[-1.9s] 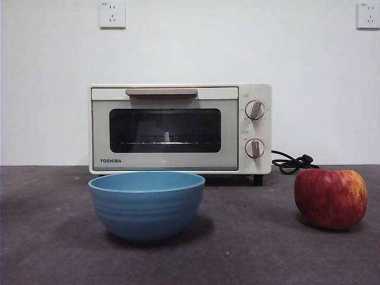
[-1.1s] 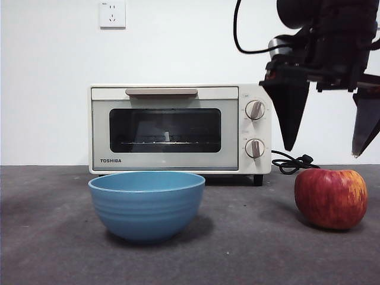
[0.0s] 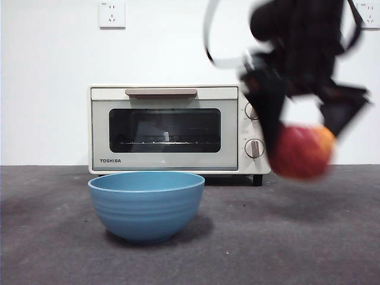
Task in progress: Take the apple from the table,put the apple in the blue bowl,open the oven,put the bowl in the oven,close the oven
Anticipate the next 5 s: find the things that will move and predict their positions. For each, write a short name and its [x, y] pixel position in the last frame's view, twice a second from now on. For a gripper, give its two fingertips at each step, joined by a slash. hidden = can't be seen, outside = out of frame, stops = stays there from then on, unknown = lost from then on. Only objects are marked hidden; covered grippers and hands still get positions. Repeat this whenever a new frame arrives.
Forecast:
red apple: [301, 152] [171, 124] [149, 177] [139, 195] stops
oven door with glass window: [164, 129] [164, 129] [164, 129] [164, 129] [164, 129] [164, 129] [164, 129] [164, 129] [163, 131] [160, 136] [156, 153]
left gripper: outside outside outside outside [7, 81]/[7, 80] [83, 50]/[85, 48] [143, 78]/[145, 75] [143, 89]/[145, 88] [140, 99]/[143, 97] [135, 116]/[138, 114] [118, 150]/[122, 147]
right gripper: [273, 159]/[325, 147] [136, 125]/[198, 127] [112, 185]/[176, 181] [100, 184]/[176, 186] [164, 90]/[202, 98] [347, 89]/[351, 88] outside outside outside outside outside

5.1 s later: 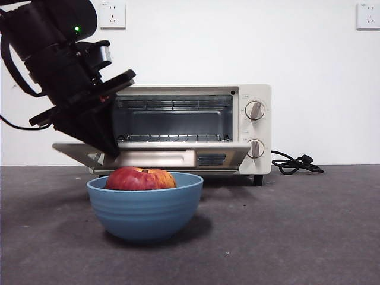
red apple: [140, 195] [140, 195] [140, 195] [140, 195] [140, 195] [142, 193] [144, 127] [158, 105] [182, 112] [195, 117] [198, 119]
blue bowl: [144, 206] [144, 206] [144, 206] [144, 206] [144, 206] [146, 205] [145, 137] [157, 113] [182, 119] [195, 124] [197, 125]
oven door with glass window: [156, 156] [155, 176] stops
left gripper: [115, 157]/[118, 154] [116, 145]/[119, 142] [67, 26]/[71, 24] outside outside outside outside outside outside outside outside
right gripper: outside outside [324, 62]/[335, 69] [200, 132]/[238, 147] [189, 164]/[217, 171] [193, 189]/[201, 192] [187, 133]/[190, 137] [191, 113]/[193, 117] [210, 119]/[212, 122] [221, 122]/[224, 125] [224, 123]/[226, 126]

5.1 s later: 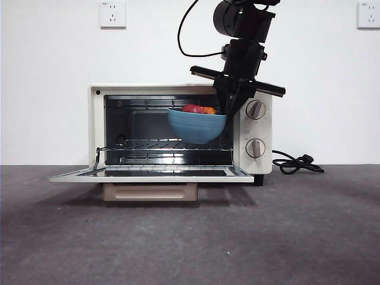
red apple: [198, 119] [195, 122] [191, 123] [193, 123] [192, 123] [194, 123] [194, 123] [194, 119] hidden hidden hidden
blue bowl: [197, 125] [194, 129] [191, 131] [193, 131] [192, 131] [194, 131] [194, 131] [194, 127] stops
oven door with glass window: [155, 176] [155, 176] [155, 176] [155, 176] [155, 176] [155, 176] [155, 175] [154, 165] [159, 147] [163, 133] [164, 129]
left gripper: outside outside outside outside [11, 75]/[15, 73] [34, 160]/[37, 157] [53, 199]/[55, 196] [65, 181]/[67, 178] [78, 138]/[80, 136] [90, 91]/[91, 90] outside
right gripper: [224, 123]/[226, 126] [221, 128]/[223, 131] [213, 124]/[232, 132] [229, 87]/[250, 89] [262, 16]/[274, 19] [309, 26]/[312, 27] [354, 20]/[358, 23] [352, 19]/[356, 23] [356, 19]/[360, 23] [369, 19]/[372, 23] outside

